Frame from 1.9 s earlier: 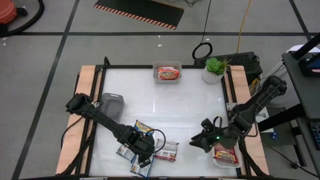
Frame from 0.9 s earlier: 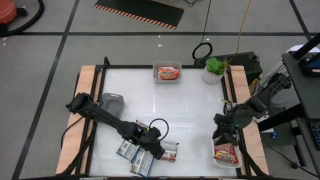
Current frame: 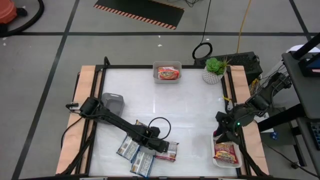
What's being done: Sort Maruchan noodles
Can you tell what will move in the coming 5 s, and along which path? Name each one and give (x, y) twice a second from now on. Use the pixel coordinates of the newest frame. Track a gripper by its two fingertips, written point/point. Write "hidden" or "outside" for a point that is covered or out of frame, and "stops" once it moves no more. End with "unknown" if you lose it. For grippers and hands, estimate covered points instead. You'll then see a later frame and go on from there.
red Maruchan noodle packet: (166, 150) (167, 153) (169, 154) (177, 146) (189, 134) (197, 130) (198, 133) (197, 133) (197, 132) stops
robot's left gripper: (155, 145)/(162, 147) (156, 147)/(161, 150) (161, 149)/(161, 149) (170, 143)/(170, 143) (183, 130)/(183, 130) (189, 128)/(189, 129) (191, 131)/(191, 131) (189, 130)/(189, 130) (188, 127)/(188, 127) stops
robot's right gripper: (217, 143)/(215, 137) (204, 146)/(203, 141) (200, 149)/(200, 144) (202, 153)/(200, 147) (204, 151)/(203, 145) (206, 139)/(207, 133) (201, 134)/(202, 122) (202, 134)/(203, 122) (200, 130)/(201, 117) (201, 133)/(203, 120) (197, 133)/(199, 121)

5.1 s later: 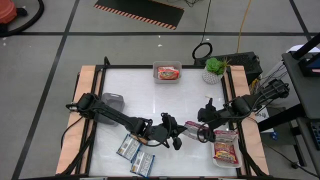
red Maruchan noodle packet: (196, 131) (197, 131) (197, 130) (203, 129) (210, 128) (212, 126) (214, 124) (225, 121) (228, 119) (224, 122) (225, 130)
robot's left gripper: (187, 128)/(187, 128) (188, 128)/(188, 128) (188, 127)/(188, 127) (185, 119)/(188, 124) (183, 121)/(187, 126) (184, 130)/(188, 136) (191, 136)/(193, 144) (201, 128)/(205, 135) (208, 136)/(212, 143) (207, 142)/(210, 149) (205, 149)/(208, 157)
robot's right gripper: (197, 133)/(199, 121) (197, 134)/(198, 123) (198, 133)/(198, 128) (201, 133)/(201, 129) (215, 129)/(214, 126) (216, 129)/(216, 125) (214, 128)/(214, 125) (229, 123)/(228, 119) (234, 122)/(233, 119) (226, 127)/(225, 124) (230, 133)/(229, 130)

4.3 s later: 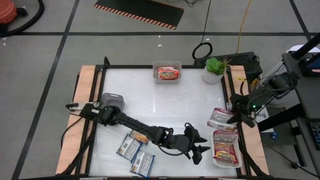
red Maruchan noodle packet: (223, 120) (225, 127) (227, 133) (230, 134) (234, 127) (226, 132) (225, 135) (224, 137) (224, 139) (225, 139) (226, 141)
robot's left gripper: (208, 142)/(210, 149) (207, 144)/(210, 151) (205, 152)/(208, 161) (208, 143)/(212, 152) (208, 144)/(210, 154) (207, 150)/(210, 159) (203, 147)/(208, 155) (203, 145)/(208, 153) stops
robot's right gripper: (227, 124)/(226, 121) (229, 133)/(228, 130) (231, 135)/(231, 132) (234, 136)/(233, 132) (238, 130)/(237, 127) (230, 135)/(229, 131) (230, 137)/(229, 134) (229, 139)/(228, 136) (232, 143)/(231, 139) stops

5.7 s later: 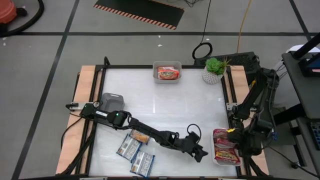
robot's left gripper: (203, 148)/(208, 154) (210, 146)/(214, 152) (197, 129)/(203, 136) (173, 126)/(181, 130) (166, 126)/(175, 129) (154, 118)/(159, 123) (154, 116)/(158, 122) (156, 116)/(160, 122) (155, 116)/(159, 123) (143, 112)/(147, 118) (129, 120)/(135, 122)
robot's right gripper: (235, 148)/(234, 142) (233, 145)/(232, 140) (216, 130)/(217, 127) (214, 119)/(214, 115) (216, 116)/(216, 112) (215, 114)/(215, 110) (209, 119)/(210, 116) (205, 125)/(206, 122) (204, 126)/(205, 123) (204, 126)/(204, 123) (202, 122)/(202, 119)

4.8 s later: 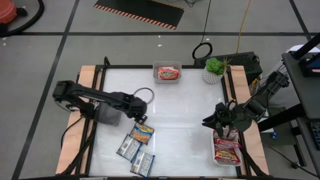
blue Maruchan noodle packet: (142, 132) (142, 132) (142, 132) (142, 132) (142, 132) (142, 132) (145, 128) (146, 126) (146, 125) stops
robot's left gripper: (134, 115)/(140, 119) (129, 120)/(135, 122) (134, 119)/(139, 120) (134, 119)/(138, 121) (137, 121)/(139, 122) (138, 121)/(138, 121) (148, 116)/(148, 116) stops
robot's right gripper: (202, 124)/(203, 121) (201, 121)/(202, 118) (199, 117)/(200, 114) (197, 113)/(198, 111) (195, 110)/(197, 108) (194, 106)/(195, 104) (190, 110)/(191, 109) (172, 116)/(174, 113) (159, 125)/(162, 118) (153, 129)/(157, 123) (146, 124)/(151, 117)

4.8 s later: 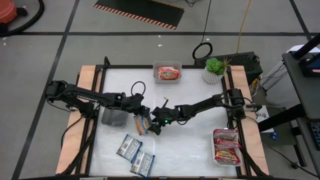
blue Maruchan noodle packet: (143, 124) (143, 125) (144, 125) (144, 124) (145, 123) (146, 122) (153, 121) (161, 123) (172, 135) (175, 138) (173, 136)
robot's left gripper: (149, 112)/(149, 112) (149, 114)/(149, 114) (149, 114)/(149, 114) (150, 112)/(150, 112) (151, 112)/(151, 112) (151, 114)/(152, 115) (147, 109)/(150, 112) (145, 114)/(146, 117) (151, 119)/(150, 121) (159, 125)/(159, 127) (159, 126)/(159, 128)
robot's right gripper: (147, 129)/(151, 122) (145, 119)/(150, 114) (146, 120)/(150, 116) (146, 122)/(151, 119) (148, 122)/(150, 120) (148, 121)/(149, 120) (149, 125)/(150, 123) (166, 120)/(167, 119) (178, 131)/(179, 131) (179, 136)/(180, 136) (177, 133)/(177, 133)

